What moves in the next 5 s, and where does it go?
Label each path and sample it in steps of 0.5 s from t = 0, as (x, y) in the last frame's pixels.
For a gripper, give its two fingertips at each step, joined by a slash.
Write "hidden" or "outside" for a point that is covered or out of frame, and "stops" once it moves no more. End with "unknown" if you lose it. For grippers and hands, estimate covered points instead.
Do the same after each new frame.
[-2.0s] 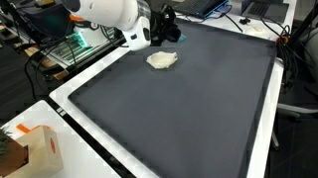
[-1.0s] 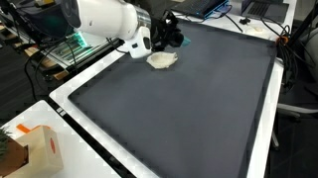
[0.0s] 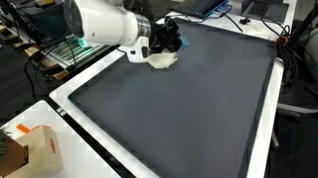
teal spoon: (180, 43) (179, 37) (177, 27) (175, 16) (175, 6) (171, 5) (164, 7) (160, 9) (158, 10) (157, 19) (155, 30)
gripper: (171, 45)/(177, 36) (170, 40)/(177, 30) (166, 32)/(175, 22) (162, 14)/(172, 4) (162, 1)/outside outside outside outside outside (148, 11)/(161, 6) (146, 28)/(156, 20)

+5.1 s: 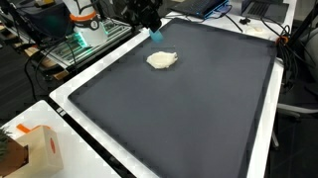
teal spoon: (155, 32) (160, 31) (165, 38) (170, 45) (173, 52) (175, 57) (176, 58) (171, 57) (168, 56) stops
gripper: (147, 29)/(156, 20) (153, 32)/(159, 20) (157, 39)/(161, 27) (160, 49)/(164, 37) (163, 55)/(167, 44) (166, 61)/(171, 51) (167, 62)/(172, 52) (163, 61)/(167, 51) (160, 62)/(163, 52) stops

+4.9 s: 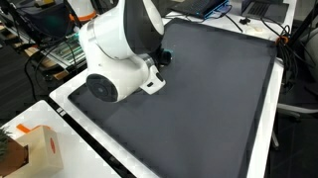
teal spoon: (167, 54) (167, 55) (167, 56) hidden hidden (163, 22) (161, 21) (159, 19) (154, 23) (146, 31) (136, 44)
gripper: (160, 61)/(161, 50) (160, 62)/(161, 52) (160, 61)/(163, 51) (159, 57)/(162, 46) (160, 39)/(164, 27) (158, 21)/(165, 11) (154, 15)/(164, 7) (153, 13)/(163, 7) (153, 13)/(163, 7) (145, 21)/(155, 20) (137, 30)/(149, 34)

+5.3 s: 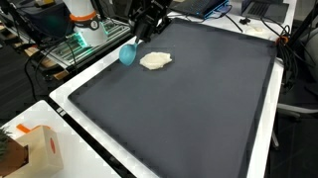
teal spoon: (130, 51) (118, 58) (111, 63) (117, 67) (124, 66) (131, 64) (138, 61) (147, 57) (157, 53) (166, 46) (168, 37)
gripper: (132, 36)/(144, 42) (121, 44)/(132, 52) (117, 50)/(127, 59) (123, 55)/(132, 63) (130, 54)/(138, 63) (137, 52)/(145, 60) (144, 48)/(152, 55) (153, 44)/(159, 50) (163, 39)/(168, 43) (169, 33)/(173, 34) (170, 27)/(173, 24)

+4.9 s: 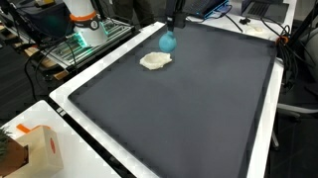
teal spoon: (168, 39) (168, 32) (168, 33) (168, 35) (169, 37) (170, 40) (170, 41) (172, 42) (174, 41) (176, 41) (177, 40)
gripper: (170, 29)/(174, 27) (168, 25)/(172, 19) (164, 29)/(170, 20) (160, 33)/(167, 23) (160, 36)/(167, 26) (161, 40)/(168, 30) (160, 43)/(167, 34) (162, 44)/(170, 37) (164, 43)/(173, 38) (165, 42)/(175, 38) (167, 42)/(178, 40)

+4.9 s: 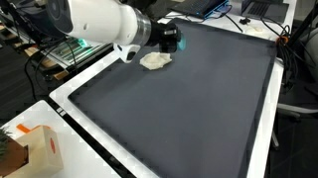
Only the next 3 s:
teal spoon: (178, 42) (173, 37) (168, 32) (164, 27) (159, 18) (156, 13) (156, 13)
gripper: (167, 42)/(177, 40) (165, 40)/(176, 40) (158, 30)/(171, 30) (154, 16)/(168, 15) (151, 4)/(165, 2) outside outside

